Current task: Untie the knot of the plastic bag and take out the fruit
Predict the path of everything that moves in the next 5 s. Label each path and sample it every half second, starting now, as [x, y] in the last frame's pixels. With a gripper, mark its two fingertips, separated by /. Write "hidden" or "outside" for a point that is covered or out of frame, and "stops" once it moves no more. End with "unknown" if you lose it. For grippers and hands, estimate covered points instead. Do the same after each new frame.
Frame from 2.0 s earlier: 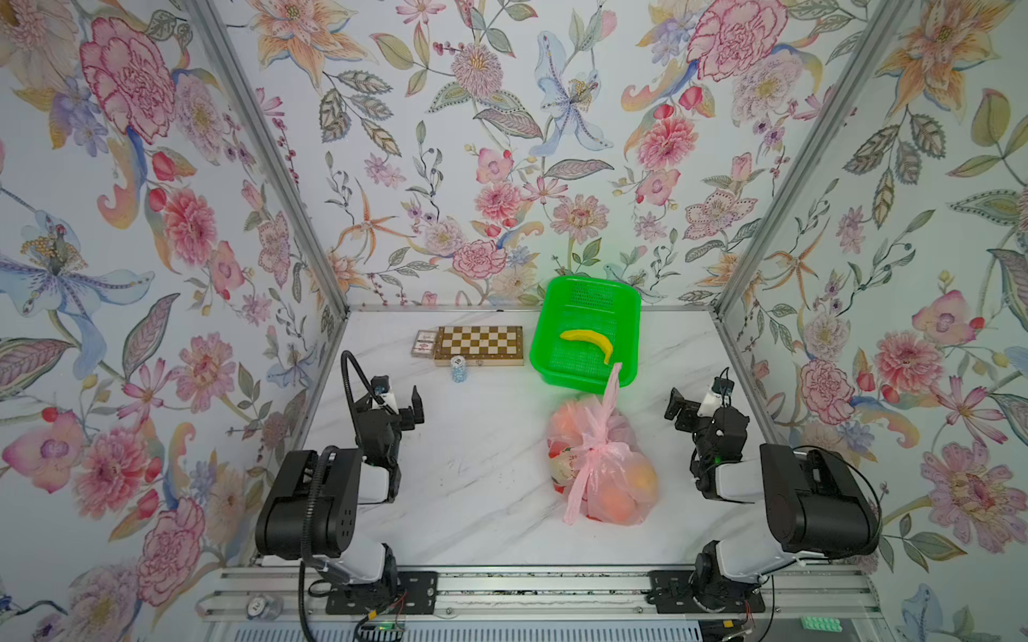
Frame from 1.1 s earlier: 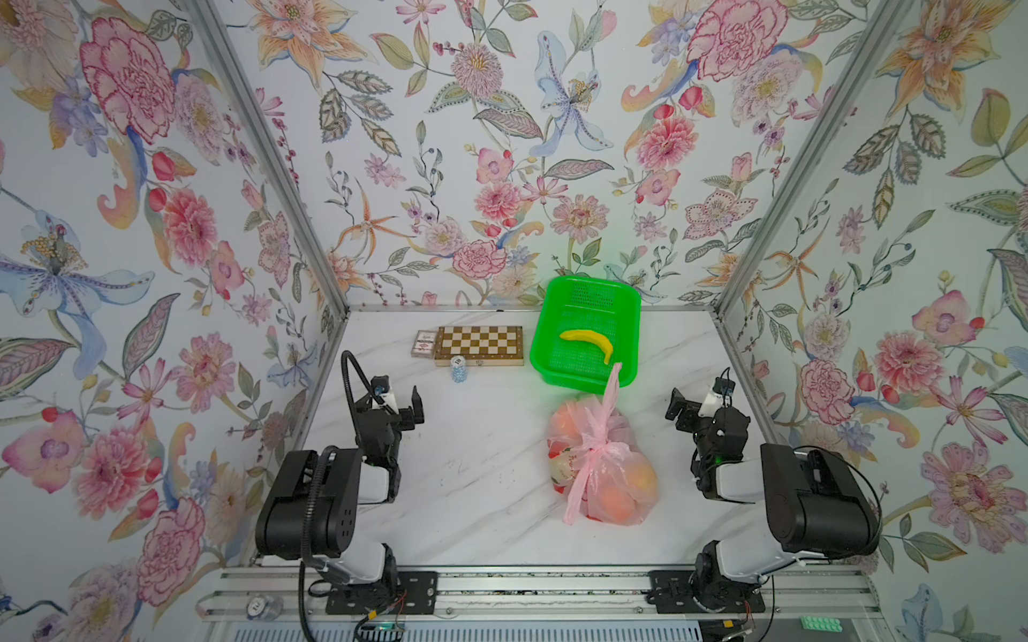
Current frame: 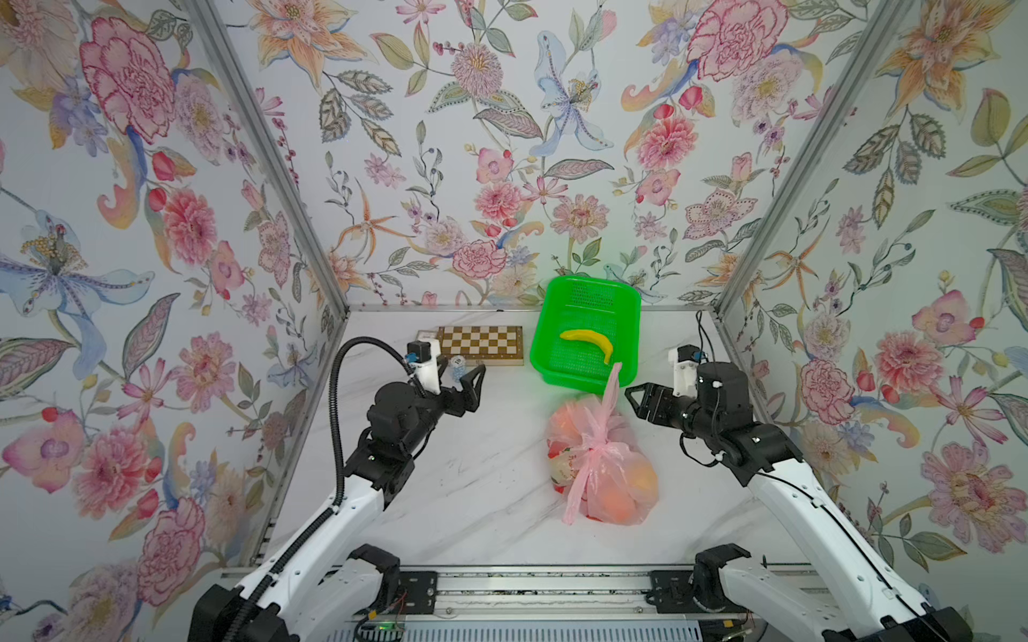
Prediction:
pink plastic bag: [601, 457] [601, 457] [601, 457] [600, 457] [598, 458] [596, 459] [594, 459] [594, 459] [585, 448] [580, 443] [578, 443]
robot's left gripper: [451, 361]/[486, 369] [546, 415]/[572, 443] [566, 434]/[584, 459] [575, 433]/[576, 434] [556, 417]/[557, 418] [554, 399]/[573, 420] [573, 409]/[583, 438] [577, 416]/[579, 419] [549, 381]/[551, 383] [520, 365]/[530, 370] [523, 360]/[540, 385]
robot's right gripper: [626, 393]/[650, 398] [604, 443]/[624, 447] [607, 460]/[614, 462] [608, 458]/[609, 458] [614, 459]/[615, 459] [599, 446]/[615, 447] [589, 457]/[606, 458] [594, 461]/[596, 461] [594, 454]/[595, 454] [591, 472]/[598, 472] [572, 430]/[589, 429]

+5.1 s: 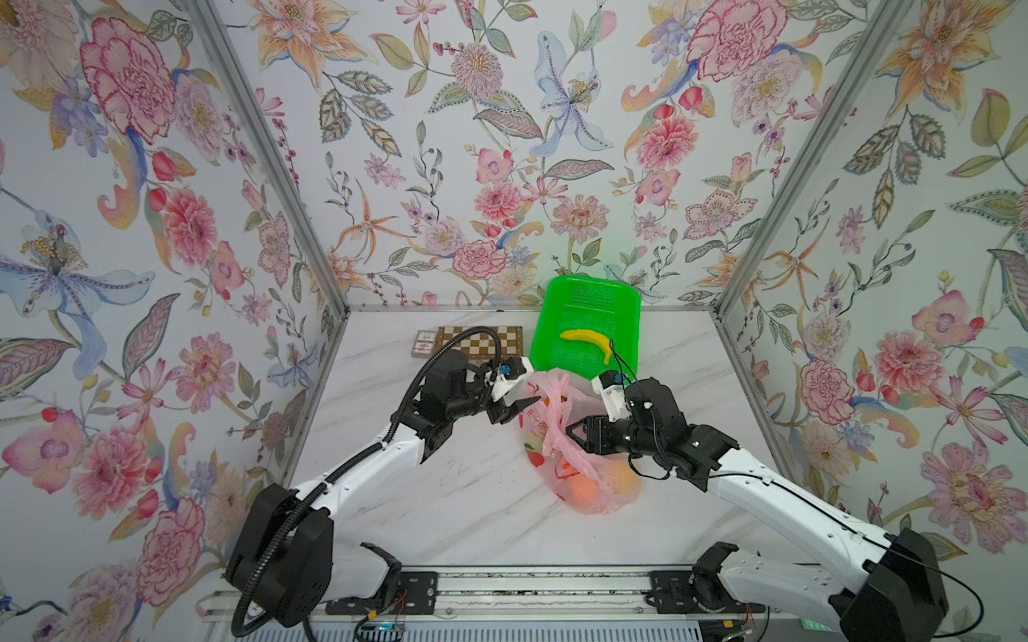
pink plastic bag: [578, 443] [578, 443] [578, 446] [574, 439] [568, 431] [572, 434] [572, 437] [570, 437] [564, 428] [548, 421] [545, 430]
orange: hidden hidden hidden hidden hidden hidden hidden [558, 408] [547, 403] [519, 398] hidden
robot's left gripper: [527, 369]/[540, 398] [544, 374]/[544, 406] [555, 388]/[554, 402] [529, 335]/[537, 341] [505, 329]/[523, 329] [503, 374]/[530, 371] [532, 400]/[558, 399] [543, 406]/[548, 406] [517, 390]/[518, 390] [460, 390]/[461, 390] [455, 357]/[481, 356]
robot's right gripper: [566, 431]/[583, 429] [551, 439]/[558, 438] [554, 440]/[555, 440] [552, 459]/[553, 459] [566, 437]/[580, 433] [569, 385]/[592, 388] [560, 396]/[581, 399] [566, 405]/[567, 405] [592, 387]/[594, 387] [647, 389]/[649, 389] [626, 381]/[645, 386]

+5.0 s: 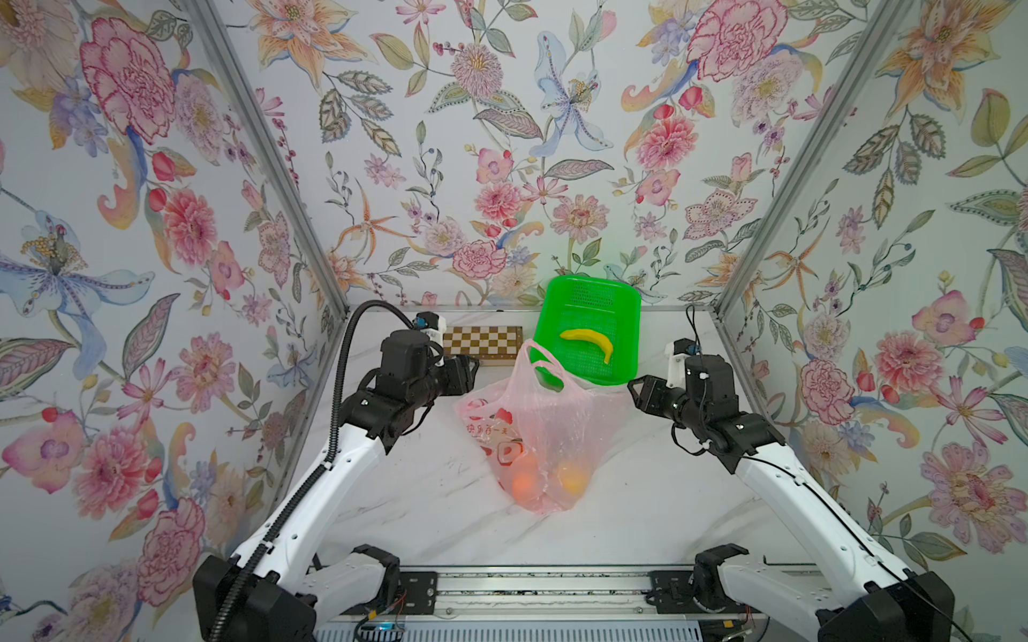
pink plastic bag: [545, 430] [543, 430] [539, 434] [534, 445] [537, 452] [537, 453] [538, 447] [540, 435] stops
robot's left gripper: [453, 363]/[479, 361] [482, 351]/[505, 352] [478, 356]/[502, 360] [497, 362]/[522, 381] [526, 409]/[532, 447] [524, 417]/[525, 453] [527, 397]/[529, 403] [525, 344]/[534, 351] [523, 344]/[538, 353] [521, 345]/[537, 352] [507, 347]/[535, 358]
robot's right gripper: [628, 383]/[646, 388] [550, 377]/[578, 371] [547, 377]/[548, 376] [544, 475]/[545, 475] [557, 504]/[558, 504] [561, 509]/[561, 508] [560, 508]/[561, 507] [548, 515]/[561, 504] [540, 437]/[562, 425] [533, 389]/[556, 386] [523, 463]/[531, 460]

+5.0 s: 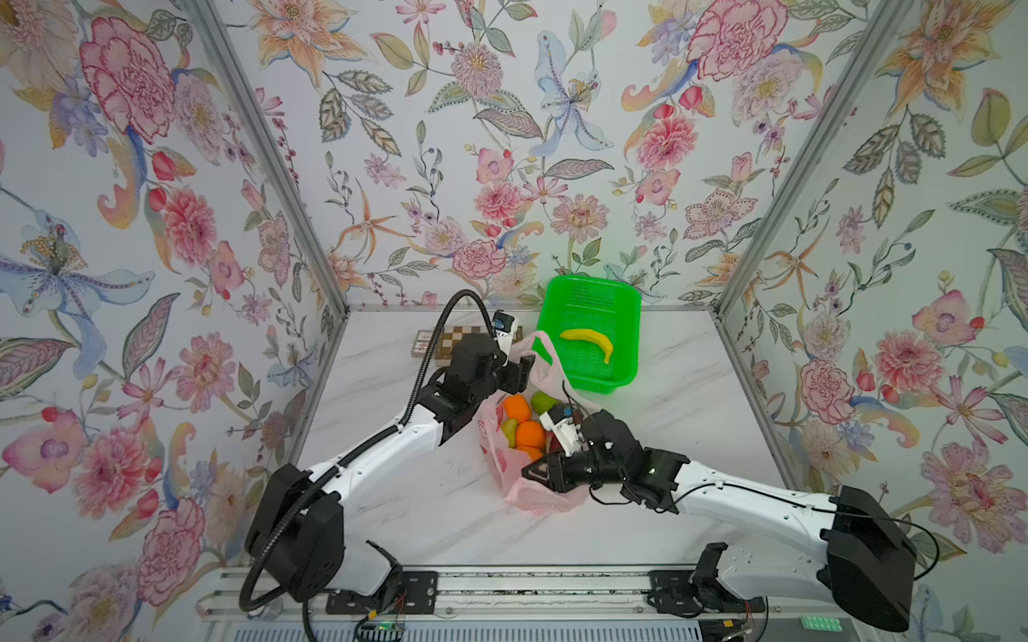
orange: [517, 409] [517, 411] [517, 412] [518, 412] [519, 412] hidden [522, 435] [522, 440] [530, 433] hidden hidden
robot's left gripper: [506, 348]/[534, 359] [512, 386]/[537, 391] [530, 490]/[544, 499] [507, 463]/[535, 479] [520, 415]/[545, 425] [511, 413]/[536, 423] [484, 419]/[513, 427] [486, 426]/[515, 436] [498, 413]/[525, 423] [507, 410]/[539, 412] [509, 404]/[532, 403]
robot's right gripper: [523, 473]/[531, 470] [534, 460]/[546, 457] [557, 437]/[574, 438] [550, 440]/[570, 441] [544, 456]/[564, 456] [558, 441]/[577, 444] [532, 502]/[550, 495] [528, 504]/[547, 495] [530, 495]/[549, 487] [531, 481]/[557, 475] [531, 476]/[558, 470]

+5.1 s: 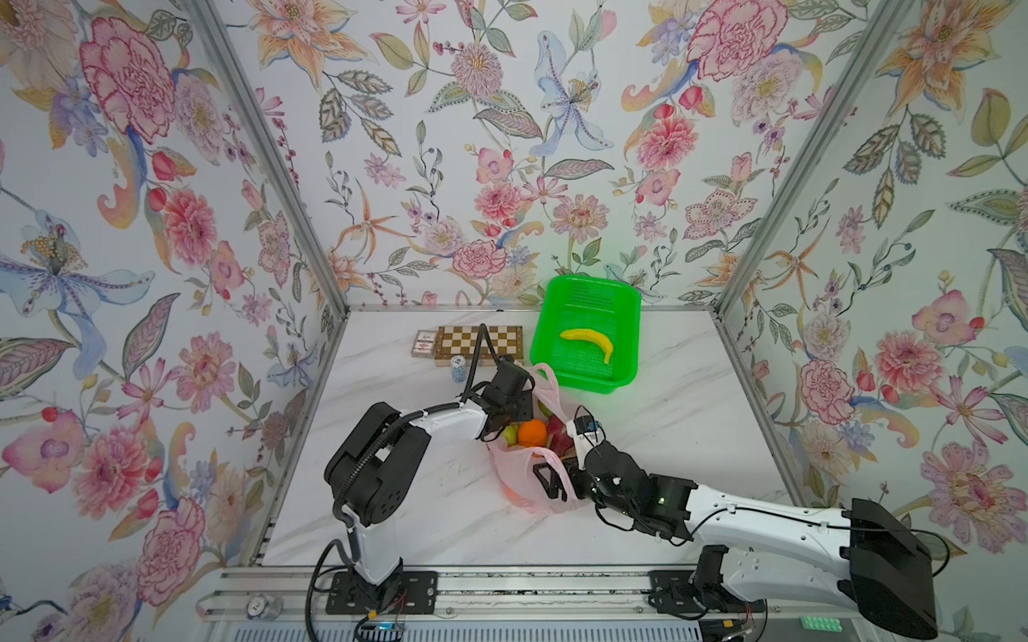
pink plastic bag: [537, 443] [546, 440] [554, 438] stops
orange: hidden hidden [548, 416] [553, 412] [557, 411] [556, 411] [556, 408] [556, 407] [556, 406] [556, 405] [565, 398]
robot's left gripper: [511, 404]/[531, 403] [519, 405]/[536, 406] [536, 400]/[551, 407] [545, 408]/[558, 418] [547, 413]/[559, 426] [544, 409]/[556, 423] [548, 405]/[558, 420] [548, 404]/[559, 419] [544, 410]/[555, 425] [546, 407]/[557, 423] [542, 402]/[560, 429]
robot's right gripper: [535, 468]/[563, 463] [549, 429]/[579, 431] [554, 399]/[581, 404] [563, 373]/[572, 376] [571, 372]/[572, 373] [570, 369]/[588, 375] [564, 373]/[581, 377] [549, 391]/[564, 398] [546, 392]/[560, 403] [552, 398]/[563, 410] [546, 405]/[553, 413]

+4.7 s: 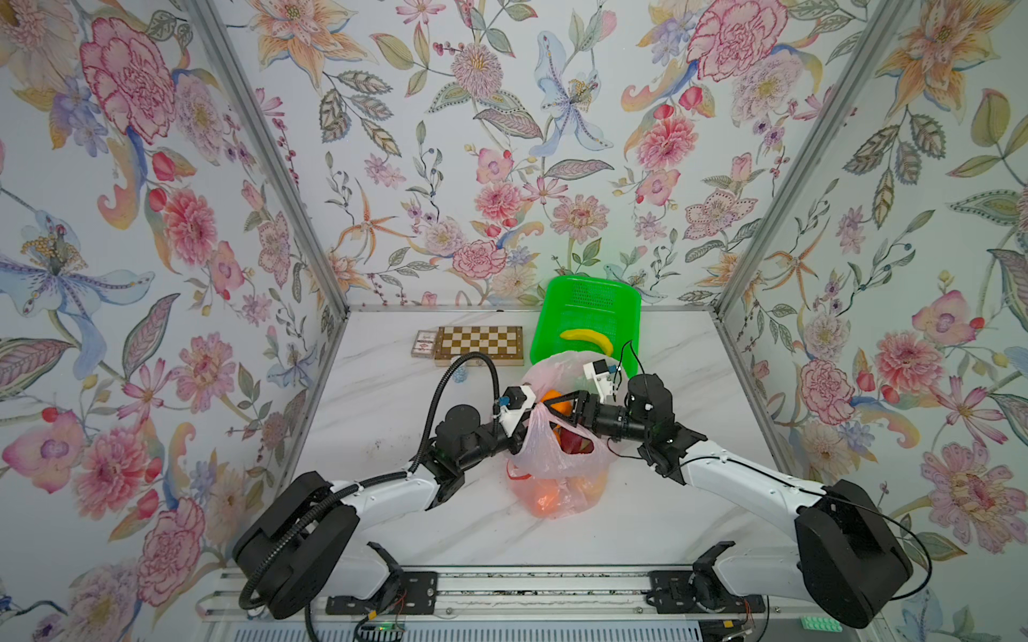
pink plastic bag: [561, 438] [559, 437] [539, 434] [532, 433] [525, 432] [525, 432] [529, 433] [533, 434] [541, 457] [543, 473] [545, 467]
orange: [556, 404] [572, 393] [591, 345] [591, 327] [588, 354] stops
robot's left gripper: [547, 408]/[557, 424] [529, 402]/[552, 428] [477, 411]/[507, 424] [473, 401]/[510, 425] [478, 376]/[516, 395] [459, 391]/[500, 406] [435, 388]/[468, 396] [493, 395]/[514, 401] [521, 514]/[541, 531] [507, 475]/[530, 497] [529, 443]/[546, 451]
robot's right gripper: [543, 405]/[552, 415] [561, 391]/[568, 399] [576, 350]/[584, 356] [583, 318]/[599, 323] [577, 359]/[595, 363] [574, 356]/[605, 363] [575, 315]/[608, 319] [526, 384]/[552, 377] [553, 466]/[583, 460] [564, 501]/[595, 494] [562, 481]/[595, 477]

